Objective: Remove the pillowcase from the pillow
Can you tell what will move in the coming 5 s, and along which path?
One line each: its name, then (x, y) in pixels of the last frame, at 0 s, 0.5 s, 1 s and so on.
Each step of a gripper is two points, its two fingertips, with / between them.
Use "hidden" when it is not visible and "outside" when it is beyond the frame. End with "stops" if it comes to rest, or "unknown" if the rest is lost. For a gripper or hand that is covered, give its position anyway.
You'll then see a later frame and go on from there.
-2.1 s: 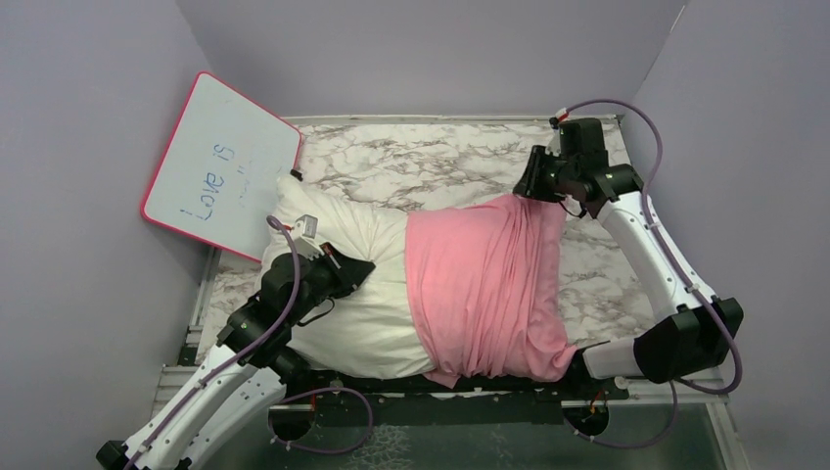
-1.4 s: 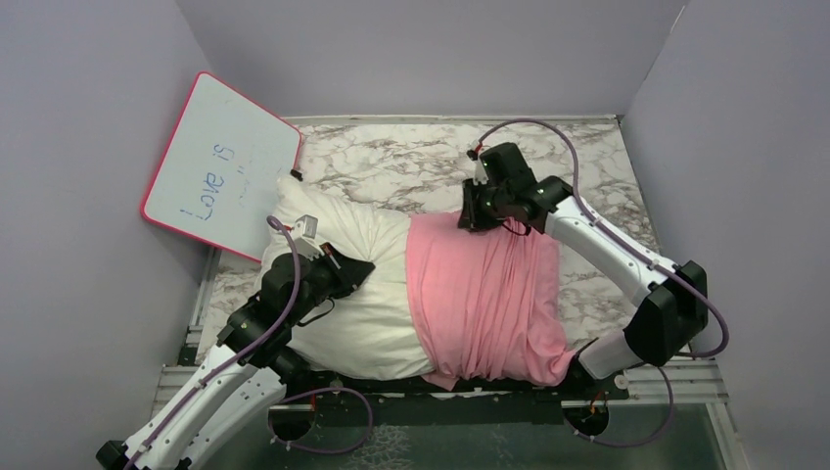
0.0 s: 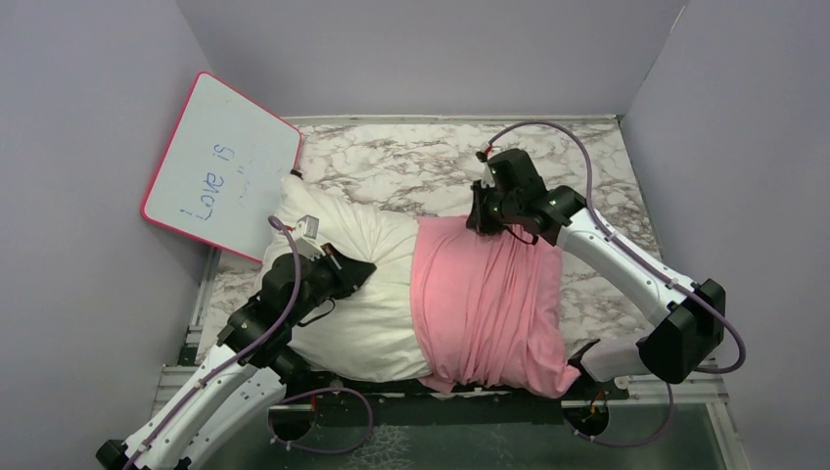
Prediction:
white pillow: (412, 292) (412, 291) (412, 291) (405, 286) (388, 275) stops
pink pillowcase: (489, 302) (501, 299) (501, 297) (493, 289) (476, 275) (474, 274) (481, 270) stops
robot's left gripper: (373, 266)/(373, 266) (372, 265)/(372, 265) (370, 264)/(370, 264) (357, 256)/(385, 249) (364, 258)/(395, 256) (366, 261)/(392, 258) (367, 264)/(391, 260) (367, 265)/(391, 262) (364, 265)/(387, 260) stops
robot's right gripper: (471, 223)/(471, 223) (497, 208)/(498, 208) (524, 210)/(555, 211) (503, 274)/(530, 281) (495, 218)/(528, 222) (507, 252)/(522, 258) (557, 226)/(558, 226) (521, 243)/(548, 253) (515, 254)/(544, 266) (554, 226)/(555, 227) (581, 190)/(596, 200)

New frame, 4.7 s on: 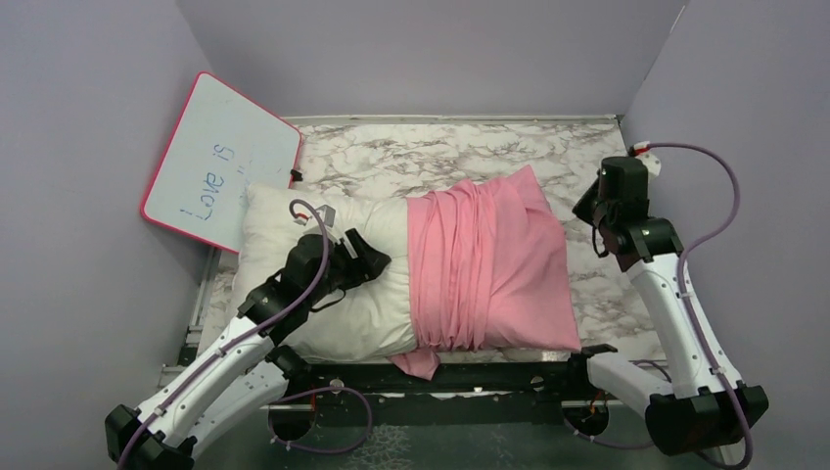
pink pillowcase: (486, 267) (484, 268) (482, 269) (499, 255) (492, 256) (485, 258) (490, 256) (504, 251) (506, 254) (495, 258) (491, 259)
robot's right gripper: (582, 202)/(583, 202) (548, 213)/(575, 231) (518, 258)/(522, 261) (587, 209)/(587, 209) (560, 222)/(561, 223) (534, 233)/(543, 245) (543, 240)/(544, 242) (618, 189)/(618, 189) (611, 190)/(612, 191) (553, 219)/(557, 222) (511, 241)/(523, 249)

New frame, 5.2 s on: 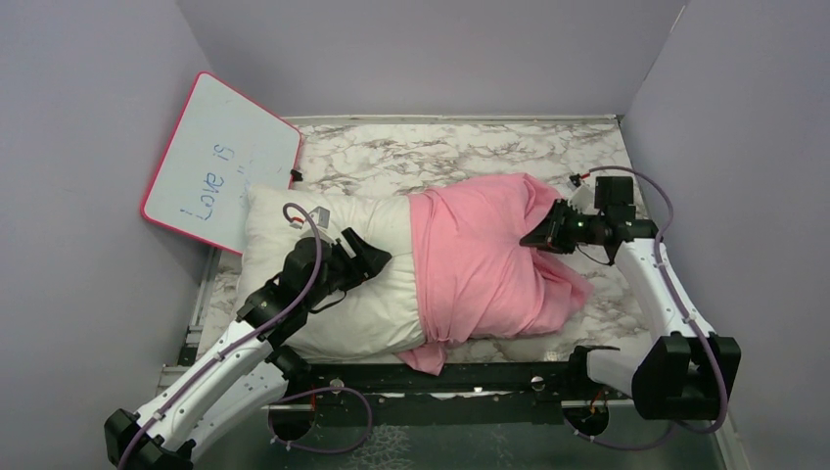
white pillow: (392, 269) (403, 263) (415, 257) stops
pink pillowcase: (490, 260) (502, 251) (515, 243) (514, 245) (511, 245) (511, 246) (511, 241) (515, 238) (510, 240) stops
robot's left gripper: (368, 265)/(388, 256) (368, 264)/(388, 255) (368, 265)/(389, 256) (392, 247)/(426, 260) (406, 267)/(435, 298) (409, 279)/(423, 296) (416, 282)/(416, 282) stops
robot's right gripper: (522, 241)/(524, 242) (570, 206)/(570, 206) (583, 190)/(588, 192) (569, 206)/(603, 228) (570, 262)/(595, 297) (564, 290)/(573, 311) (589, 286)/(589, 286) (622, 270)/(622, 270) (577, 254)/(597, 272) (555, 269)/(575, 293) (543, 297)/(546, 301)

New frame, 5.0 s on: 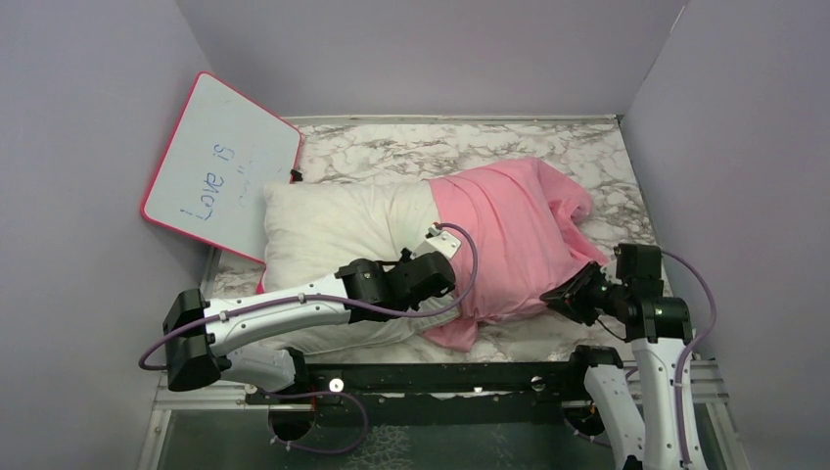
white pillow: (415, 258) (419, 258) (424, 257) (422, 255) (415, 259) (415, 263) (414, 264) (412, 271) (408, 286) (407, 296) (407, 296)
pink pillowcase: (510, 243) (516, 240) (525, 233) (523, 229) (526, 249) (528, 255) (526, 258) (526, 262) (527, 276) (524, 288) (524, 288)
robot's left gripper: (412, 281)/(412, 281) (421, 276)/(421, 276) (425, 275)/(425, 275) (421, 272)/(421, 272) (410, 281)/(410, 281) (415, 290)/(417, 291) (386, 192)/(425, 207) (416, 206)/(431, 215) (416, 232)/(416, 232) (408, 240)/(408, 240) (408, 241)/(408, 241)
robot's right gripper: (543, 296)/(547, 301) (578, 277)/(578, 277) (603, 268)/(603, 268) (609, 252)/(609, 252) (576, 218)/(598, 231) (524, 220)/(534, 227) (519, 254)/(521, 256) (522, 254)/(524, 256) (549, 200)/(571, 213) (538, 202)/(562, 224) (542, 200)/(552, 216)

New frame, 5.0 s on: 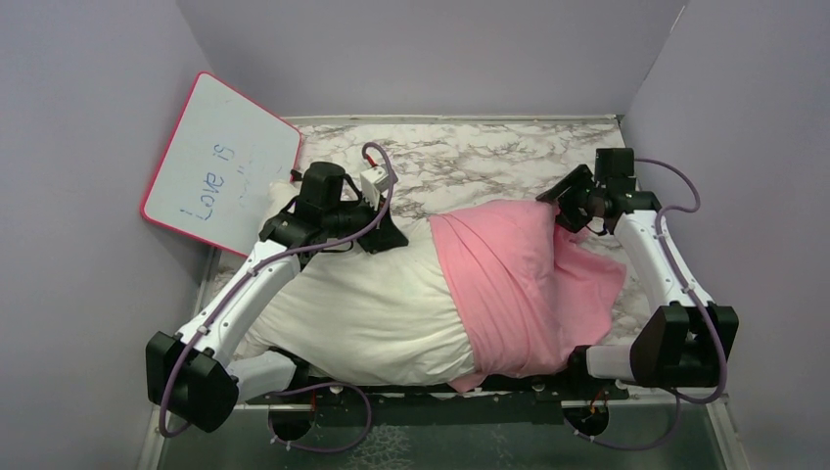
robot's right gripper: (540, 199)/(552, 217) (584, 191)/(584, 191) (636, 196)/(636, 196) (573, 193)/(587, 214) (539, 197)/(554, 219) (551, 208)/(551, 208) (565, 197)/(565, 197) (553, 200)/(556, 204) (556, 195)/(556, 195) (546, 194)/(554, 203) (564, 184)/(564, 184)

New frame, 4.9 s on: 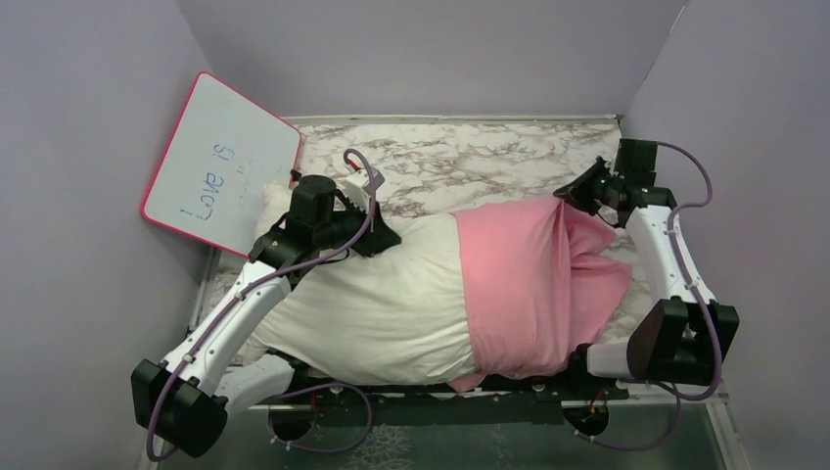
white pillow: (407, 295) (407, 292) (407, 290) (405, 288) (404, 287) (403, 286) (404, 285) (403, 280) (402, 278) (400, 278) (405, 268)
pink pillowcase: (536, 287) (539, 283) (540, 281) (538, 281) (537, 280) (536, 279) (537, 276) (531, 266) (528, 264) (525, 264) (527, 246)
robot's left gripper: (400, 237)/(400, 237) (392, 233)/(392, 233) (388, 230)/(388, 230) (384, 229)/(384, 229) (381, 228)/(381, 228) (382, 228)/(382, 228) (382, 228)/(382, 228) (372, 226)/(372, 226) stops
robot's right gripper: (558, 193)/(558, 193) (588, 184)/(588, 184) (591, 181)/(591, 181) (594, 178)/(594, 178) (561, 207)/(571, 220) (536, 223)/(549, 237) (565, 204)/(565, 204) (632, 161)/(632, 161) (568, 218)/(584, 240) (530, 278)/(544, 300) (540, 264)/(540, 264)

